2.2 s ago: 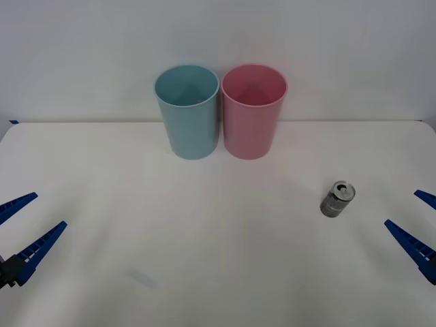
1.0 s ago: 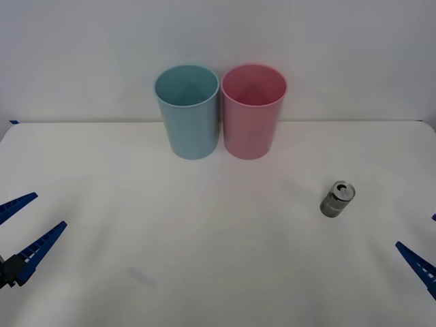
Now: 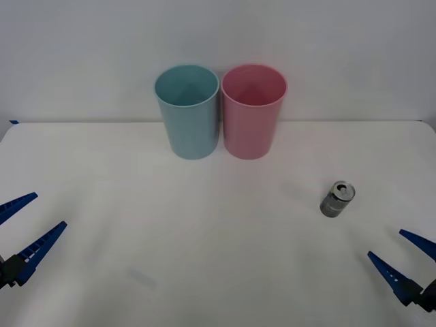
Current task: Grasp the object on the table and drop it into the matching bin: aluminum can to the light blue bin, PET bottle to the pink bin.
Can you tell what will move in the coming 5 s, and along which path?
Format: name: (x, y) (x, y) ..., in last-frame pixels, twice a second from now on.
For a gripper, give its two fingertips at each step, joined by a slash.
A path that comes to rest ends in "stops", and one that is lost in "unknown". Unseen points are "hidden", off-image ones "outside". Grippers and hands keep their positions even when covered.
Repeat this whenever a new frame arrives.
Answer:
aluminum can: (337, 199) (337, 199) (337, 199) (337, 199) (337, 199) (340, 198) (344, 199) (352, 192) (356, 176) (349, 150) (313, 119)
robot's right gripper: (374, 253)/(403, 233) (353, 234)/(384, 219) (336, 219)/(367, 205) (323, 204)/(353, 192) (317, 199)/(347, 186) (328, 194)/(337, 190) (332, 192)/(334, 191) (341, 189)/(343, 188) (348, 168)/(351, 167) (337, 142)/(339, 141) (304, 112)/(306, 110)

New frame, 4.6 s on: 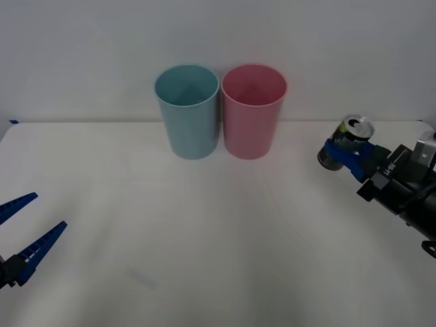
aluminum can: (345, 143) (305, 112) (265, 84) (228, 58) (200, 47) (188, 45) (191, 80) hidden hidden hidden hidden
robot's right gripper: (332, 136)/(334, 134) (293, 106)/(295, 104) (249, 80)/(251, 78) (216, 53)/(218, 52) (188, 42)/(191, 41) (177, 41)/(179, 40) (164, 47)/(191, 35) (165, 50)/(201, 33) (193, 80)/(224, 57) (240, 123)/(268, 92) (284, 159)/(308, 121)

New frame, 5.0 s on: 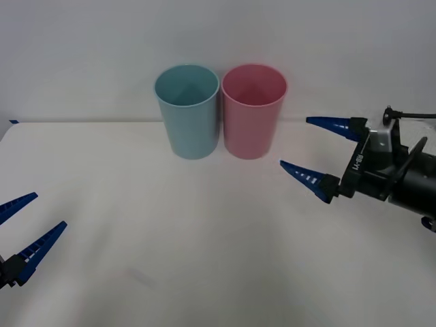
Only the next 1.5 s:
robot's right gripper: (284, 159)/(308, 121) (343, 185)/(368, 144) (374, 214)/(395, 177) (384, 226)/(407, 191)

